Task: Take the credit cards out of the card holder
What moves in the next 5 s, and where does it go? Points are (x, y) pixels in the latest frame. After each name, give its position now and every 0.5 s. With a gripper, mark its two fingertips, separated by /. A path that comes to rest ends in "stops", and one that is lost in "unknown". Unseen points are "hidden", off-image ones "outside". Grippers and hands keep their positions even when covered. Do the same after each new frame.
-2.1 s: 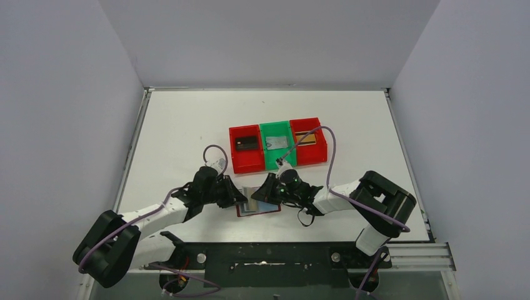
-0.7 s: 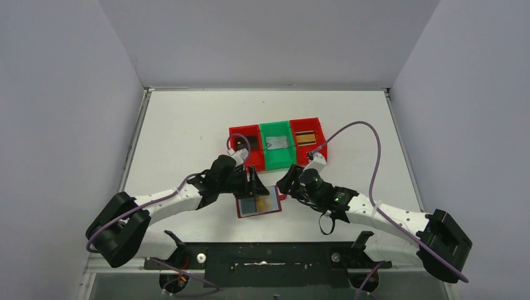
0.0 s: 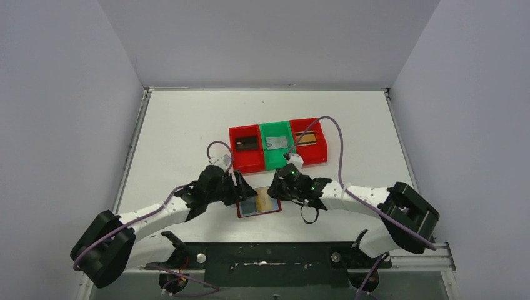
gold credit card: (264, 201) (264, 201) (263, 201) (262, 200) (260, 200) (258, 199) (253, 197) (248, 194) (246, 184) (247, 175) (249, 174)
robot's left gripper: (247, 197)/(257, 193) (250, 198)/(259, 194) (254, 201)/(262, 197) (259, 202)/(263, 200) (259, 201)/(259, 201) (258, 201)/(259, 201) (260, 202)/(260, 202) (247, 198)/(247, 198) (243, 186)/(243, 186) (243, 177)/(243, 177) (245, 177)/(245, 177)
robot's right gripper: (268, 192)/(271, 193) (270, 198)/(272, 198) (269, 198)/(271, 198) (270, 198)/(271, 198) (270, 198)/(271, 198) (270, 197)/(271, 198) (270, 197)/(271, 198) (273, 195)/(275, 196) (273, 169)/(284, 172) (260, 167)/(273, 167) (251, 173)/(257, 173)

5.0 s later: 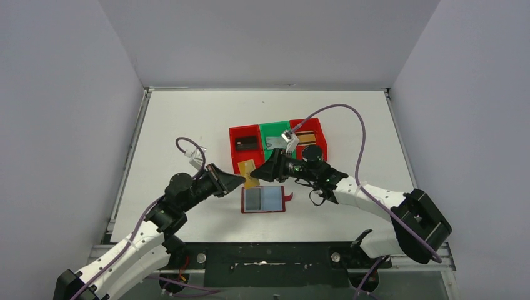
gold credit card: (249, 174) (251, 175) (251, 174) (254, 173) (281, 155) (296, 146) (300, 143) (305, 139) hidden hidden hidden
robot's left gripper: (245, 178)/(245, 178) (247, 179)/(247, 179) (247, 178)/(247, 178) (246, 178)/(246, 178) (228, 173)/(241, 169) (201, 164)/(222, 158) (182, 167)/(205, 160) (181, 164)/(204, 158) stops
robot's right gripper: (251, 173)/(257, 173) (252, 170)/(255, 170) (254, 172)/(254, 172) (255, 171)/(255, 171) (284, 151)/(284, 151) (305, 141)/(305, 141) (312, 140)/(312, 140) (313, 129)/(313, 129) (308, 133)/(308, 133) (305, 134)/(305, 133) (303, 135)/(304, 128)

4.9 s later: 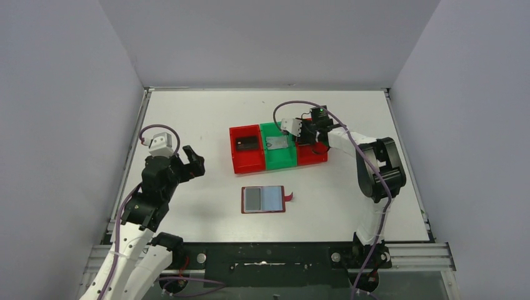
robot's left gripper: (179, 163)/(202, 157) (180, 163)/(203, 157) (179, 162)/(202, 157) (178, 162)/(201, 157) (177, 162)/(200, 156) (171, 163)/(194, 155) (171, 163)/(194, 155) (171, 163)/(195, 155) (176, 164)/(199, 156) (203, 178)/(220, 172) (226, 190)/(236, 184)
robot's right gripper: (303, 135)/(304, 129) (304, 127)/(309, 118) (296, 135)/(317, 131) (304, 155)/(323, 163) (275, 176)/(296, 180) (249, 192)/(265, 192) (245, 196)/(260, 196) (250, 196)/(256, 196) stops

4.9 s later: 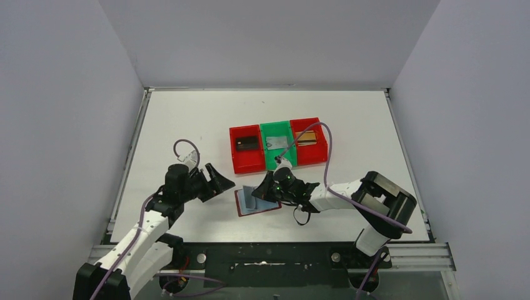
robot's left gripper: (224, 189)/(234, 184) (240, 197)/(248, 194) (246, 198)/(252, 195) (252, 200)/(258, 198) (263, 196)/(269, 195) (238, 186)/(247, 184) (229, 190)/(238, 185) (228, 188)/(237, 184) (230, 192)/(240, 188) (234, 192)/(244, 188) (235, 194)/(245, 190)
robot's right gripper: (252, 194)/(252, 194) (253, 194)/(253, 194) (254, 195)/(255, 195) (267, 184)/(273, 187) (279, 183)/(287, 187) (269, 185)/(278, 187) (261, 183)/(272, 184) (259, 192)/(268, 193) (263, 188)/(273, 188) (260, 195)/(267, 196) (261, 198)/(269, 199)

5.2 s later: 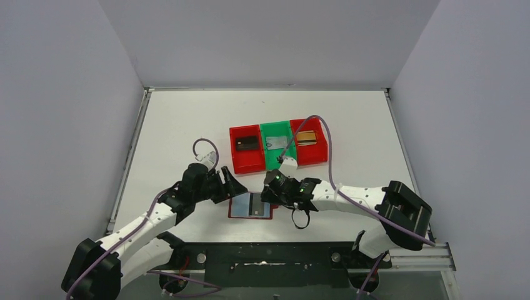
robot's left gripper: (237, 193)/(247, 190) (235, 191)/(245, 187) (228, 187)/(239, 182) (229, 189)/(240, 183) (238, 192)/(247, 188) (240, 196)/(249, 192) (243, 203)/(251, 200) (248, 204)/(252, 203) stops

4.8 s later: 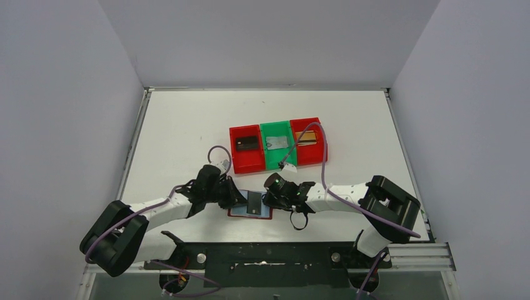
robot's right gripper: (264, 201)/(265, 201) (263, 200)/(265, 201) (252, 198)/(252, 199) (257, 201)/(257, 201) stops

